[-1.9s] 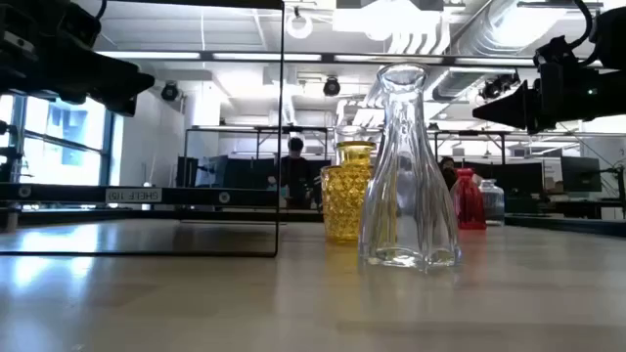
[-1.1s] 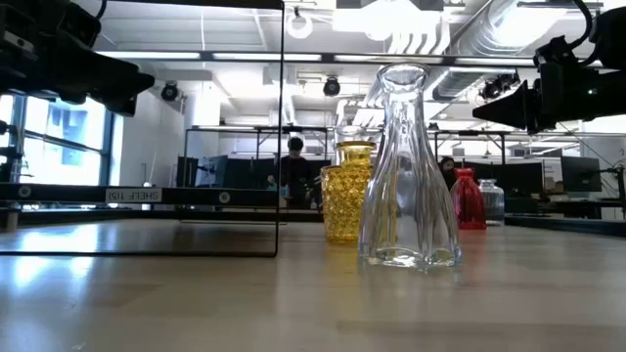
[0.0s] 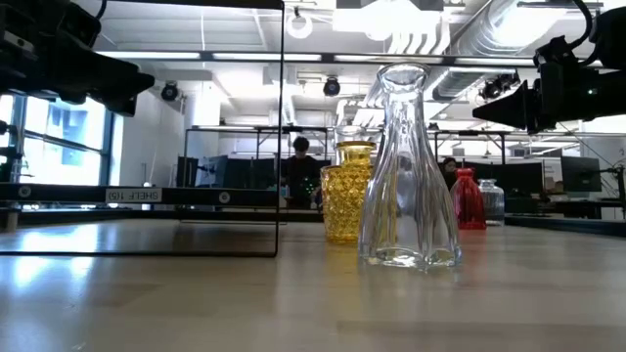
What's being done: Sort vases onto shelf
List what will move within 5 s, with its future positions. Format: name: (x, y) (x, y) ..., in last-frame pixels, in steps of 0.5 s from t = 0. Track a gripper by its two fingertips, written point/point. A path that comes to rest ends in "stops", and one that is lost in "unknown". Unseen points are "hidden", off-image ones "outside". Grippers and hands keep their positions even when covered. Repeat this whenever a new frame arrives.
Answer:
robot's left gripper: (151, 81)/(137, 72) (151, 81)/(137, 72) (151, 81)/(137, 72) (157, 86)/(145, 78) (157, 86)/(145, 78) (157, 86)/(145, 78) (157, 86)/(145, 78) (158, 86)/(146, 78) (157, 88)/(146, 75) (165, 71)/(157, 56) (173, 38)/(167, 24)
robot's right gripper: (471, 117)/(471, 117) (471, 117)/(471, 117) (471, 117)/(471, 117) (471, 117)/(471, 117) (471, 117)/(471, 117) (471, 117)/(471, 117) outside outside outside outside outside

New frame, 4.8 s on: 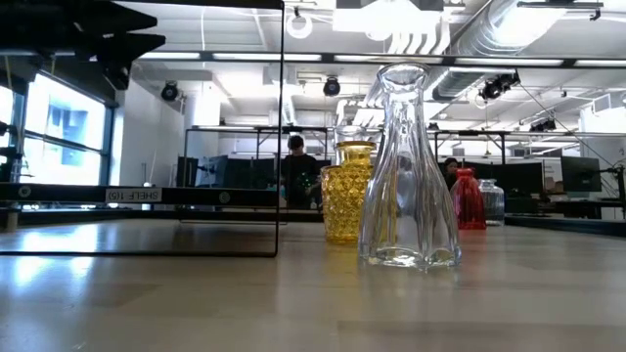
red glass vase: (468, 199) (468, 199) (468, 199) (468, 199) (468, 199) (468, 199) (468, 199) (469, 200) (471, 200) (474, 200) (462, 185)
robot's left gripper: (166, 39)/(159, 24) (198, 28)/(194, 15) (248, 0)/outside (261, 29)/(266, 24) (256, 27)/(262, 23) (254, 28)/(260, 23) (254, 29)/(260, 24) (253, 29)/(260, 25) (254, 29)/(260, 25) (253, 30)/(260, 25) (252, 42)/(258, 38)
robot's right gripper: outside (350, 44)/(350, 44) (409, 81)/(409, 81) (444, 98)/(444, 98) (473, 148)/(474, 148) (457, 149)/(457, 149) (458, 141)/(461, 147) (466, 157)/(468, 160) (462, 179)/(465, 179) (468, 185)/(470, 185) (467, 179)/(468, 179)

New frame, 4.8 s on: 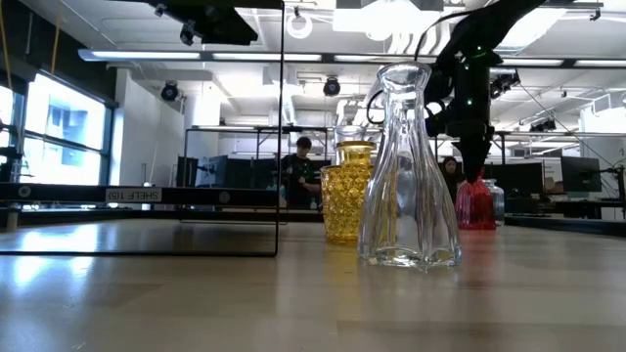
red glass vase: (475, 200) (442, 163) (408, 125) (368, 106) (329, 107) (296, 116) (276, 139) (272, 153) (271, 156) stops
robot's left gripper: (252, 42)/(258, 38) (252, 42)/(258, 38) (251, 44)/(257, 40) (212, 71)/(219, 69) (172, 58)/(180, 55) (168, 60)/(175, 56) (169, 61)/(176, 58) (171, 61)/(177, 57) (183, 56)/(190, 51) (198, 79)/(204, 72) (189, 125)/(195, 124)
robot's right gripper: (469, 184)/(469, 184) (456, 167)/(456, 167) (412, 107)/(412, 107) (399, 83)/(399, 83) (321, 64)/(321, 64) (295, 97)/(295, 97) (288, 111)/(288, 112) (283, 136)/(283, 136) stops

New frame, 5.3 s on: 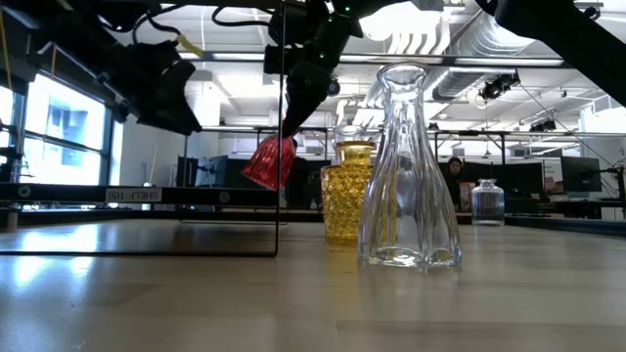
robot's left gripper: (193, 133)/(202, 130) (201, 152)/(209, 145) (230, 161)/(238, 154) (248, 177)/(255, 171) (246, 179)/(254, 173) (244, 183)/(251, 177) (243, 176)/(250, 170) (243, 159)/(249, 152) (234, 170)/(240, 166) (241, 176)/(247, 171) (241, 176)/(248, 171)
robot's right gripper: (284, 136)/(284, 136) (283, 135)/(283, 135) (283, 135)/(283, 135) (286, 136)/(286, 137) (281, 136)/(281, 136) (279, 143)/(279, 143) (280, 143)/(280, 143) (281, 146)/(281, 146) (279, 144)/(279, 144) (279, 144)/(279, 144) (272, 141)/(272, 142)

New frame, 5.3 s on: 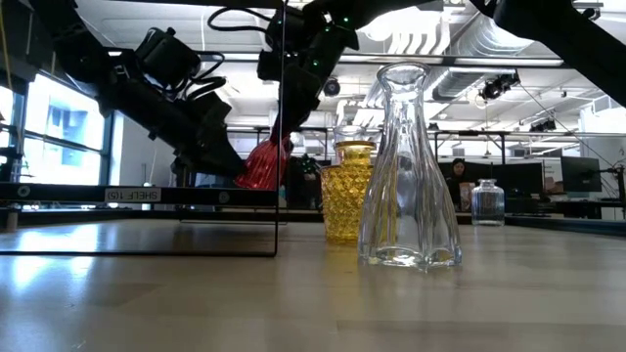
robot's left gripper: (241, 176)/(248, 171) (243, 174)/(249, 169) (242, 176)/(248, 171) (242, 176)/(249, 171) (243, 176)/(249, 170) (245, 175)/(250, 168) (249, 167)/(255, 161) (245, 186)/(251, 180) (246, 182)/(252, 176) (251, 169)/(256, 162) (246, 173)/(252, 167)

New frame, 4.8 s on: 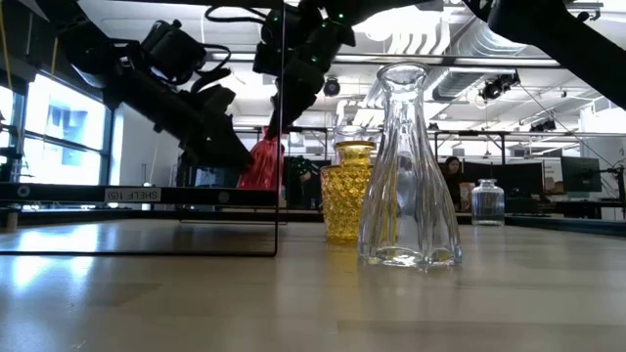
robot's left gripper: (248, 171)/(254, 164) (246, 173)/(252, 167) (245, 174)/(251, 168) (245, 174)/(252, 167) (247, 175)/(253, 166) (251, 169)/(254, 164) (260, 164)/(260, 163) (282, 170)/(282, 170) (272, 179)/(272, 179) (269, 180)/(269, 180) (272, 174)/(272, 174)
robot's right gripper: (269, 133)/(266, 137) (261, 129)/(259, 132) (264, 132)/(264, 132) (261, 111)/(263, 109) (269, 112)/(272, 110) (266, 107)/(266, 107) (260, 101)/(260, 101) stops

